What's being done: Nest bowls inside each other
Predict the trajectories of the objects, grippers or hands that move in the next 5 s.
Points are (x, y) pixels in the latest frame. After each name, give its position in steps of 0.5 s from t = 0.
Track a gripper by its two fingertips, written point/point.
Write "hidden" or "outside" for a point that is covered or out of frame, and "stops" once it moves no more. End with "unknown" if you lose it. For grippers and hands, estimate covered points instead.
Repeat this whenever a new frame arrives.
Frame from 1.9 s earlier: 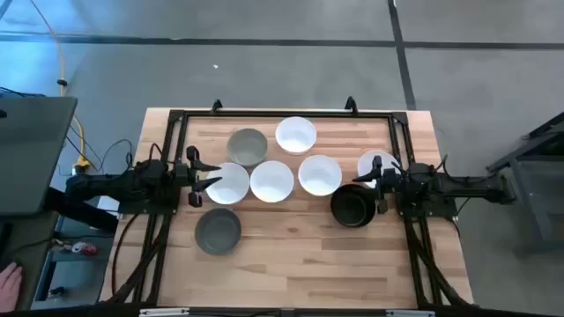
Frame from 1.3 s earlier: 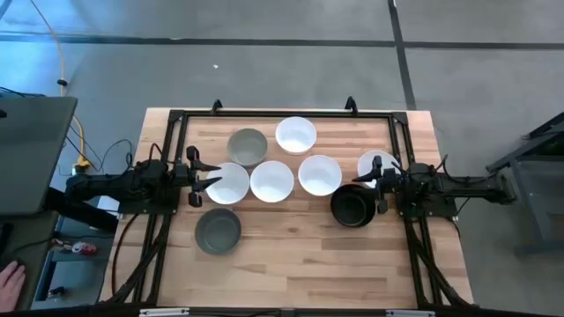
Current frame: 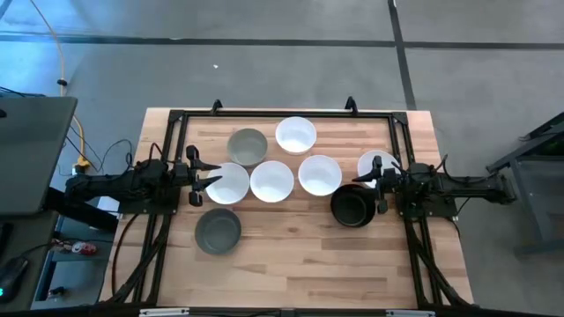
robot's right gripper: (351, 188)/(351, 181) (351, 188)/(351, 181) (351, 188)/(351, 181) (351, 188)/(351, 181) (352, 188)/(351, 181) (355, 183)/(355, 176) (365, 163)/(365, 156) (348, 152)/(350, 145) (338, 147)/(339, 140) (335, 133)/(336, 127) (331, 117)/(334, 113)

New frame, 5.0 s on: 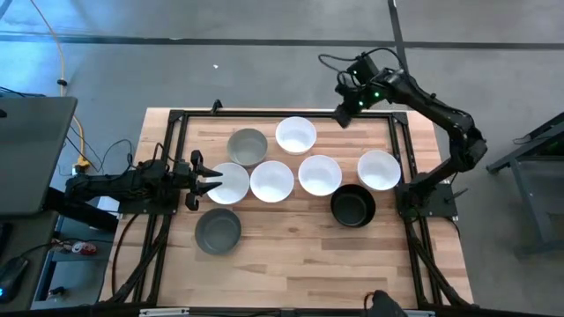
robot's right gripper: (331, 117)/(334, 113) (320, 119)/(324, 117) (316, 114)/(320, 112) (305, 118)/(309, 114) (310, 115)/(314, 111) (306, 121)/(310, 117) (306, 122)/(310, 118) (306, 126)/(310, 122) (309, 122)/(309, 121) (311, 124)/(311, 124) (309, 114)/(309, 114)

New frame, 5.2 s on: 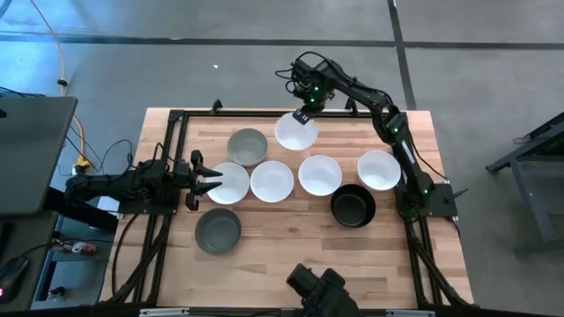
white bowl: (296, 131) (287, 148) (280, 161) (274, 170) (270, 176) (270, 177) (270, 179) stops
robot's right gripper: (308, 120)/(308, 120) (300, 136)/(300, 136) (292, 145)/(292, 145) (281, 157)/(281, 157) (281, 156)/(281, 156) (281, 160)/(281, 160) (281, 162)/(281, 162) (281, 162)/(281, 162) (282, 167)/(282, 167) (278, 165)/(280, 162) (284, 165)/(287, 159)

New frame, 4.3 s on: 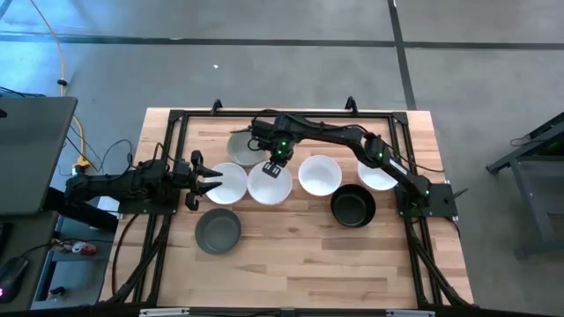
robot's left gripper: (223, 175)/(222, 183) (223, 175)/(222, 183) (225, 167)/(226, 175) (215, 142)/(219, 148) (227, 120)/(232, 124) (231, 119)/(236, 124) (227, 122)/(231, 127) (229, 132)/(233, 137) (232, 133)/(234, 135) stops
robot's right gripper: (279, 164)/(280, 163) (281, 165)/(284, 159) (280, 157)/(283, 150) (281, 126)/(283, 118) (298, 117)/(299, 107) (320, 128)/(318, 118) (326, 133)/(322, 123) (326, 135)/(321, 125) (331, 135)/(326, 125) (333, 136)/(328, 126) (334, 139)/(329, 129)

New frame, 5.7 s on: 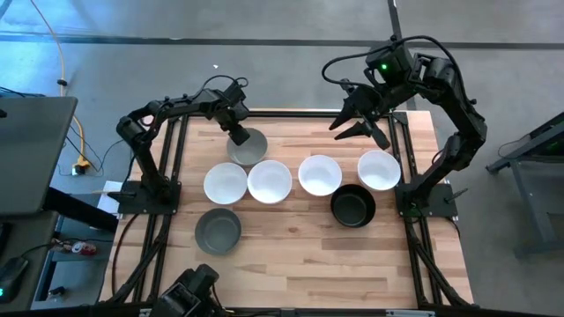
light gray bowl: (248, 147) (248, 145) (255, 146) (261, 147) (265, 160) (270, 175) (268, 178) (276, 182) stops
robot's left gripper: (236, 131)/(239, 134) (239, 131)/(239, 131) (242, 121)/(242, 121) (252, 126)/(252, 126) (263, 142)/(263, 142) (267, 154)/(267, 154) (265, 158)/(265, 158) (271, 166)/(272, 166) (276, 160)/(276, 160) (275, 162)/(275, 162) (275, 160)/(276, 165)

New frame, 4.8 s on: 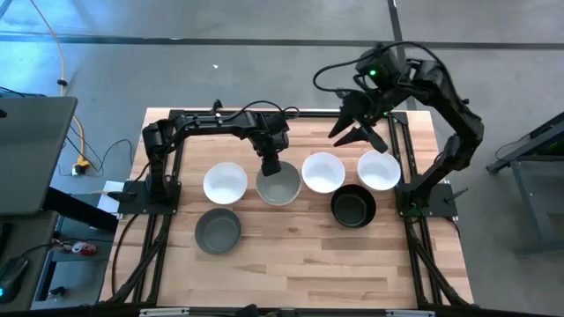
white bowl: (226, 183) (226, 183) (226, 183) (226, 183) (226, 183) (231, 183) (234, 183) (234, 180) (238, 170) (248, 158) (266, 165)
robot's left gripper: (275, 161)/(276, 164) (265, 154)/(266, 162) (236, 160)/(236, 168) (229, 158)/(229, 165) (232, 162)/(232, 163) (232, 161)/(232, 165) (233, 163)/(233, 167) (233, 163)/(233, 163) (234, 150)/(234, 150) (246, 138)/(246, 138) (268, 147)/(268, 147)

